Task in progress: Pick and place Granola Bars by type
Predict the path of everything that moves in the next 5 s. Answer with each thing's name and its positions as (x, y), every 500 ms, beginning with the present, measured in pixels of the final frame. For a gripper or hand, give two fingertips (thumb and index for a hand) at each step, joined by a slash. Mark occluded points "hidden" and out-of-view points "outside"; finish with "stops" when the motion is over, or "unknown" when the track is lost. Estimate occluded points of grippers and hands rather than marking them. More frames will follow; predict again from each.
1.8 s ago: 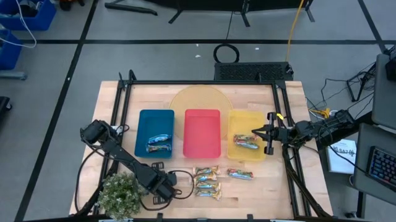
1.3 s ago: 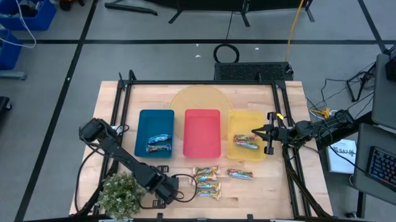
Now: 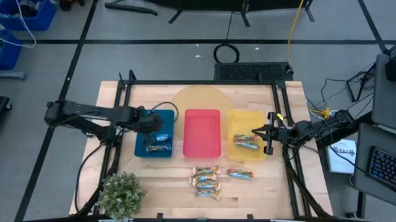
red and blue granola bar: (240, 175) (240, 175) (240, 175) (240, 175) (240, 175) hidden hidden hidden (240, 175) (240, 174) (242, 153)
robot's left gripper: (152, 127)/(152, 127) (157, 131)/(157, 131) (162, 131)/(162, 138) (172, 132)/(172, 132) (159, 133)/(159, 134) stops
robot's right gripper: (252, 130)/(252, 130) (252, 130)/(252, 130) (252, 131)/(252, 131) (251, 131)/(251, 131) (251, 131)/(251, 131) (246, 127)/(246, 127) (234, 151)/(234, 149) (235, 177)/(234, 165) (241, 177)/(242, 167) (240, 177)/(240, 172) (237, 169)/(237, 167)

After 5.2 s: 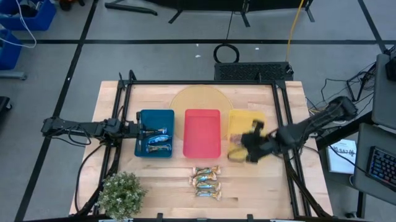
robot's left gripper: (158, 131)/(158, 132) (158, 131)/(158, 132) (158, 131)/(158, 132) (158, 131)/(158, 132) (158, 131)/(158, 132) (161, 124)/(162, 125) (190, 168)/(189, 172) (203, 177)/(200, 189) (203, 180)/(200, 191) (203, 176)/(201, 187) (201, 183)/(200, 188)
robot's right gripper: (241, 141)/(241, 140) (247, 136)/(247, 135) (245, 141)/(246, 138) (246, 139)/(247, 133) (236, 125)/(236, 121) (240, 122)/(240, 122) (240, 122)/(240, 122) (239, 129)/(239, 129) stops

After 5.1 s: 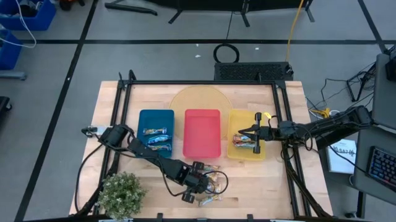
gold-wrapped granola bar: (208, 187) (209, 170) (205, 134) (205, 139) (204, 142) stops
robot's left gripper: (201, 184)/(200, 188) (203, 163)/(202, 167) (199, 134)/(199, 138) (198, 138)/(198, 142) (198, 133)/(196, 144) (170, 126)/(170, 129) (158, 138)/(158, 138) stops
robot's right gripper: (238, 130)/(238, 130) (238, 130)/(238, 130) (238, 131)/(238, 131) (238, 131)/(238, 131) (238, 131)/(238, 131) (238, 132)/(238, 132) (238, 136)/(238, 136) (230, 136)/(230, 136) (212, 183)/(210, 177) (213, 202)/(209, 192) (213, 204)/(209, 195)

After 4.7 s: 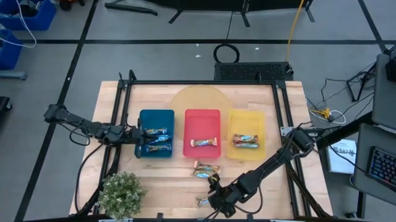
gold-wrapped granola bar: (209, 199) (209, 199) (206, 190) (204, 152) (204, 131) (204, 132) (202, 133) stops
hand on the right: outside outside (39, 138)/(42, 144) (71, 102)/(72, 109) (117, 61)/(117, 69) (160, 33)/(159, 40) outside outside outside (338, 16)/(342, 21) (385, 23)/(388, 27)
robot's left gripper: (159, 138)/(159, 139) (159, 139)/(159, 140) (159, 139)/(159, 140) (159, 139)/(159, 140) (159, 139)/(159, 140) (159, 138)/(159, 139) (159, 138)/(159, 139) (159, 138)/(159, 139) (161, 126)/(161, 127) (192, 154)/(192, 156) (206, 172)/(203, 182)
robot's right gripper: (212, 203)/(208, 194) (212, 201)/(208, 195) (208, 194)/(207, 193) (200, 142)/(200, 141) (205, 129)/(205, 128) (204, 132)/(204, 130) (205, 128)/(205, 122) (240, 123)/(240, 122) (245, 123)/(245, 123) stops

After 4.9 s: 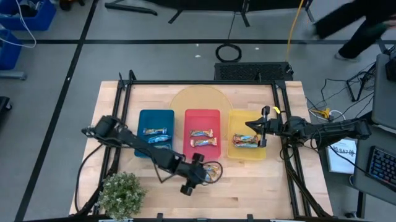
gold-wrapped granola bar: (204, 175) (204, 175) (204, 178) (193, 177) (167, 144) (176, 129) (197, 137) (203, 145) (204, 152) stops
robot's left gripper: (206, 173)/(202, 182) (202, 168)/(199, 178) (200, 176)/(199, 179) (195, 173)/(194, 175) (169, 144)/(169, 146) (179, 127)/(179, 128) (200, 136)/(200, 138) (200, 140)/(200, 144) (190, 131)/(189, 142) (164, 136)/(164, 137) (161, 142)/(160, 143)

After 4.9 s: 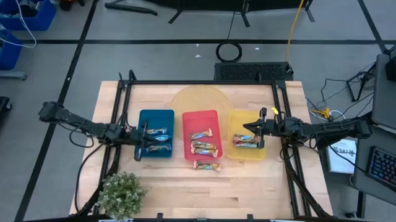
gold-wrapped granola bar: (207, 166) (207, 166) (207, 166) (207, 166) (207, 166) (208, 173) (205, 164) (201, 146) (201, 140) stops
robot's right gripper: (243, 125)/(243, 125) (239, 123)/(239, 123) (213, 153)/(213, 152) (211, 172)/(211, 164) (209, 173)/(209, 165) (212, 178)/(212, 171) (211, 176)/(211, 174) (203, 153)/(203, 151) (203, 135)/(203, 134) (203, 137)/(202, 133) (212, 130)/(212, 129)

